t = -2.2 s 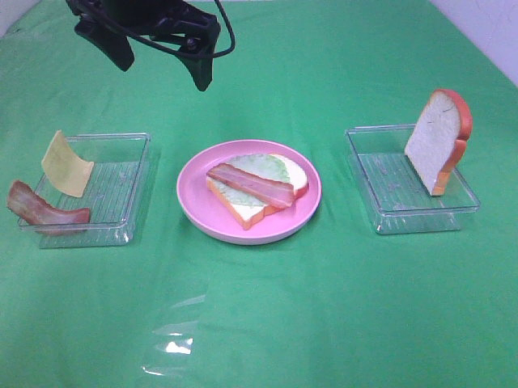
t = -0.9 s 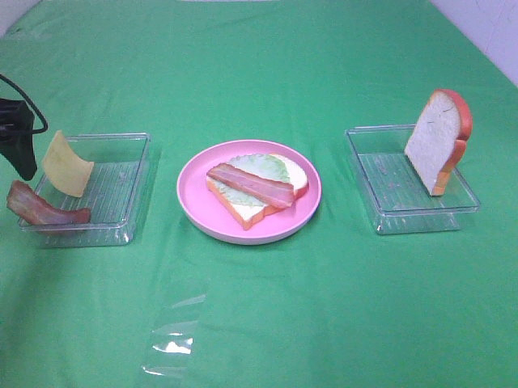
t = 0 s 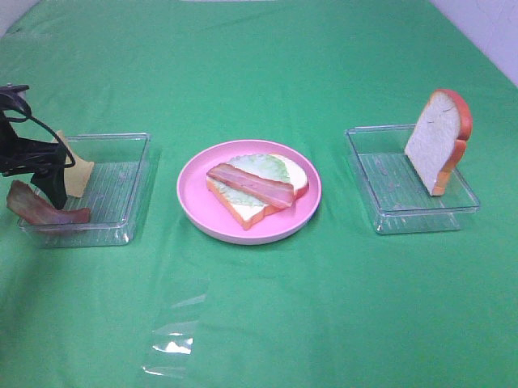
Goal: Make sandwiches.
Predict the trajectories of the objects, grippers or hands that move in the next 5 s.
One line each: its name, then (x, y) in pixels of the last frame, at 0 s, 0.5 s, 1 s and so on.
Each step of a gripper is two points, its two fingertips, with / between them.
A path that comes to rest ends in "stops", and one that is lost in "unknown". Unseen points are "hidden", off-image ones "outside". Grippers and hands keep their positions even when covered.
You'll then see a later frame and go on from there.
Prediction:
bacon strip: (44, 211) (44, 211) (45, 211) (49, 210) (67, 198) (116, 159) (196, 135) (267, 125) (266, 151) (262, 177) (257, 186)
left gripper: (0, 206)/(60, 209) (2, 212)/(44, 209) (19, 209)/(31, 210) (24, 205)/(32, 206) (50, 187)/(57, 187) (106, 151)/(112, 147) (185, 127)/(192, 122) (258, 115)/(265, 109) (258, 144)/(266, 140) (254, 173)/(264, 170) (219, 194)/(265, 178)

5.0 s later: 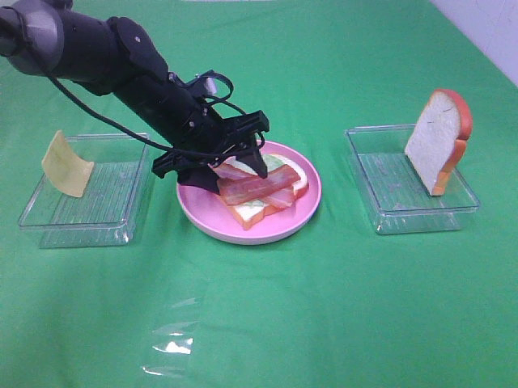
yellow cheese slice: (66, 166) (66, 166) (66, 166) (66, 166) (66, 166) (66, 166) (66, 166) (66, 166) (66, 166) (67, 167) (80, 156)
left gripper: (219, 194)/(265, 178) (208, 143)/(277, 125) (147, 113)/(222, 108) (83, 87)/(162, 95) (29, 115)/(95, 121) (0, 121)/(63, 123) (5, 137)/(78, 129) (16, 155)/(89, 144) (38, 155)/(77, 149) (51, 153)/(64, 151) (65, 142)/(73, 139)

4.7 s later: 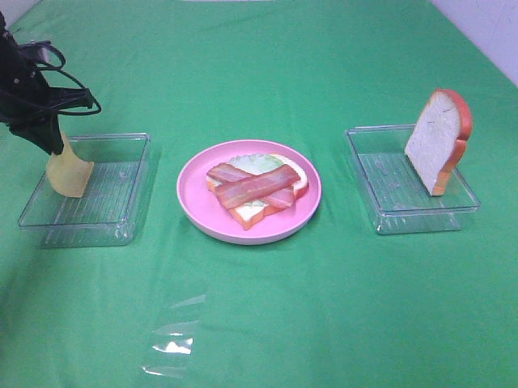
yellow cheese slice: (68, 167) (90, 146) (112, 124) (140, 101) (234, 86) (287, 125) (289, 168) (276, 185) (259, 189) stops
left gripper: (53, 154)/(61, 152) (75, 131)/(83, 128) (97, 108)/(105, 104) (124, 84)/(132, 80) (220, 71)/(228, 66) (274, 111)/(281, 104) (273, 154)/(281, 149) (249, 174)/(262, 169) (222, 179)/(249, 175) (157, 103)/(233, 107) outside

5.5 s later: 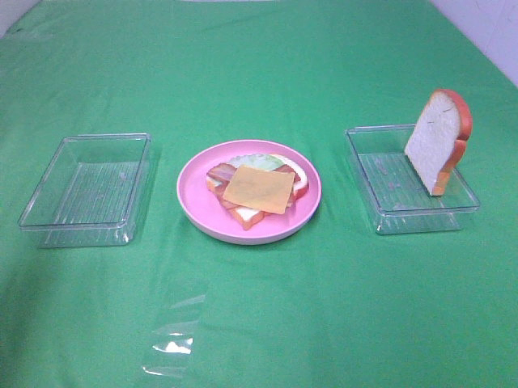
white bread slice: (439, 141) (439, 141) (439, 141) (439, 141) (439, 141) (439, 141) (439, 141) (438, 141) (435, 129) (396, 73) (255, 112)
right gripper: outside outside outside outside outside outside (437, 108)/(511, 108) (421, 135)/(472, 131) (441, 120)/(462, 117) (410, 64)/(433, 65) (272, 101)/(293, 103)

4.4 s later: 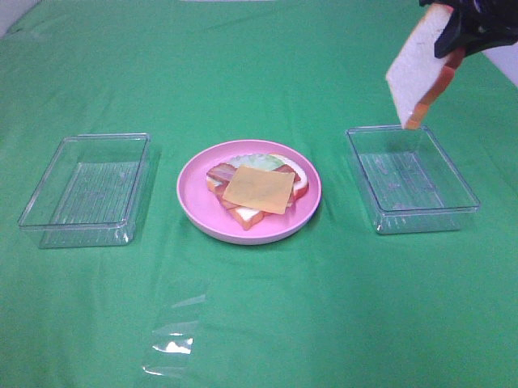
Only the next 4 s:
white bread slice: (424, 65) (283, 105) (235, 155) (234, 175) (236, 181) stops
right gripper: (438, 57)/(461, 57) (300, 94)/(321, 95) (250, 143)/(271, 144) (251, 160)/(276, 158) (263, 141)/(311, 137) (330, 127)/(388, 116) (467, 214)/(491, 213) outside outside

